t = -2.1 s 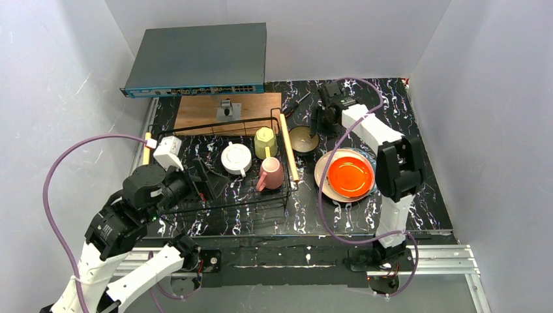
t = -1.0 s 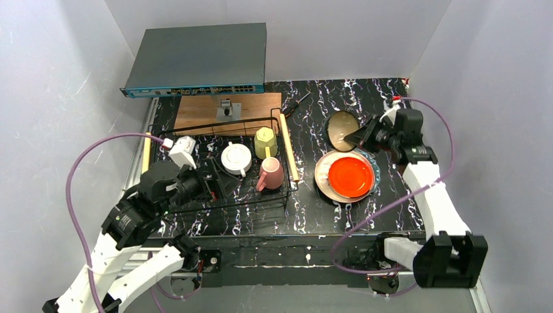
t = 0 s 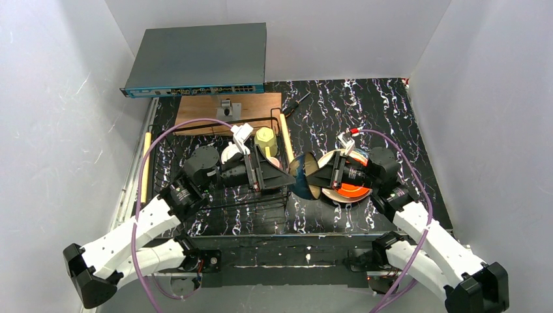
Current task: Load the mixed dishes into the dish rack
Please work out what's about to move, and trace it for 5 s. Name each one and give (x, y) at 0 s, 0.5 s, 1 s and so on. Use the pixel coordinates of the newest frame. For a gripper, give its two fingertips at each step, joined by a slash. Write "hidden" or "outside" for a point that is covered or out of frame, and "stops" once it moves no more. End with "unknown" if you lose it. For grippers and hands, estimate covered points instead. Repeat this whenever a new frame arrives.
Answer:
blue bowl with tan interior: (304, 176) (301, 178) (299, 179) (298, 181) (298, 180) (298, 180) (298, 179) (296, 181) (283, 180) (254, 163) hidden
left gripper: (296, 179)/(292, 183) (296, 178)/(292, 183) (297, 178)/(293, 183) (297, 180)/(293, 184) (297, 179)/(293, 184) (297, 178)/(293, 183) (297, 177)/(293, 182) (295, 178)/(291, 182) (284, 177)/(280, 182) (258, 163)/(253, 168) (245, 171)/(239, 178)
right gripper: (306, 177)/(309, 182) (302, 180)/(305, 184) (298, 182)/(302, 185) (296, 183)/(300, 187) (297, 183)/(300, 186) stops

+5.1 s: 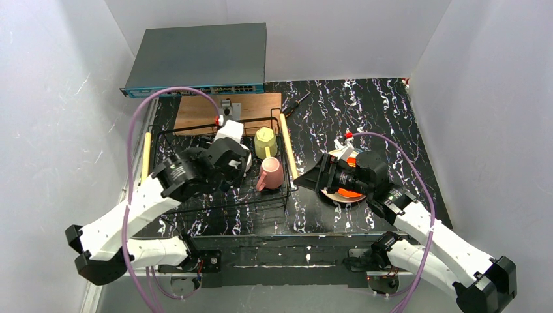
left gripper: (242, 174)/(236, 182) (251, 182)/(244, 188) (251, 190)/(244, 194) (252, 192)/(245, 196) (253, 194)/(246, 197) (261, 195)/(246, 199) (259, 187)/(246, 198) (257, 181)/(247, 197) (259, 180)/(249, 197) (264, 179)/(252, 197) (265, 179)/(253, 197)
right gripper: (294, 180)/(297, 184) (293, 180)/(297, 184) (293, 181)/(296, 185) (292, 181)/(296, 185) (293, 181)/(296, 185) (294, 181)/(298, 185) (323, 181)/(329, 187) (352, 180)/(359, 188) (365, 178)/(371, 185) stops

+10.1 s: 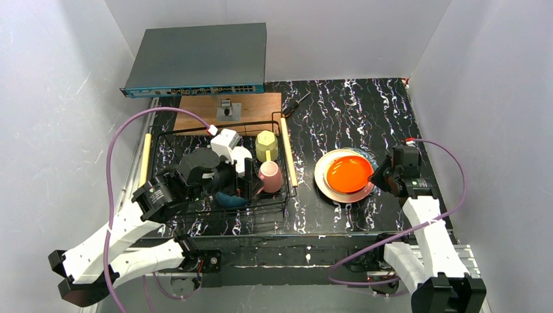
orange plate: (350, 174) (355, 169) (349, 164) (339, 150) (322, 151) (307, 155) (295, 161) (290, 182) (281, 190) (275, 172) (261, 168)
left gripper: (264, 182)/(251, 200) (264, 182)/(251, 200) (280, 181)/(264, 196) (300, 162)/(290, 169) (311, 153)/(305, 157) (302, 154)/(298, 158) (285, 162)/(281, 165) (280, 180)/(276, 184) (271, 186)/(268, 189) (258, 171)/(253, 174) (247, 164)/(242, 169)
right gripper: (368, 177)/(372, 182) (374, 176)/(378, 181) (368, 173)/(372, 177) (360, 160)/(363, 164) (344, 158)/(348, 162) (329, 159)/(332, 163) (316, 162)/(320, 166) (307, 181)/(311, 184) (292, 190)/(296, 194) (288, 173)/(291, 177) (276, 167)/(278, 173)

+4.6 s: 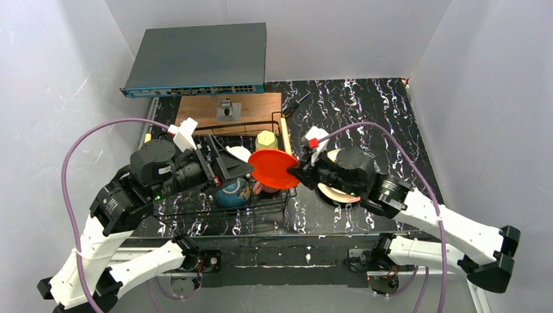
orange plate: (274, 169) (257, 167) (239, 166) (222, 164) (209, 160) (201, 146) (201, 146) (199, 148) (198, 152) stops
left gripper: (255, 168)/(251, 171) (244, 163)/(239, 169) (233, 159)/(228, 166) (221, 155)/(216, 164) (211, 153)/(205, 161) (202, 140)/(199, 149) (198, 135)/(195, 145) (196, 136)/(193, 146) (195, 139)/(192, 149) stops
right gripper: (287, 169)/(290, 174) (272, 166)/(273, 173) (256, 163)/(256, 171) (242, 160)/(240, 170) (250, 161)/(237, 172) (293, 168)/(300, 193) (316, 178)/(324, 205) (321, 179)/(328, 206) (323, 179)/(331, 206) stops

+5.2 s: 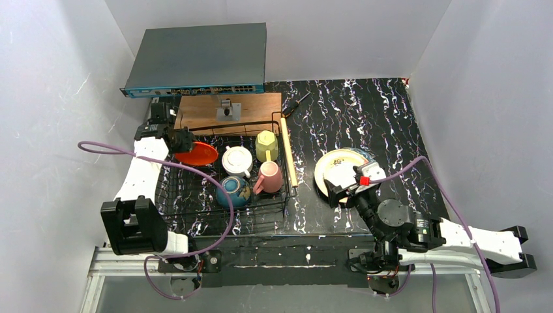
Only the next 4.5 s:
left gripper: (194, 140)/(191, 151) (194, 144)/(190, 155) (194, 131)/(192, 161) (201, 121)/(197, 154) (228, 125)/(221, 141) (258, 145)/(264, 156) (263, 147)/(269, 155) (269, 147)/(274, 153) (272, 148)/(277, 154) (277, 149)/(281, 155)
right gripper: (325, 179)/(333, 207) (325, 179)/(333, 207) (325, 179)/(332, 207) (328, 181)/(335, 204) (348, 177)/(358, 188) (354, 179)/(365, 191) (357, 182)/(364, 189) (359, 175)/(365, 182) stops

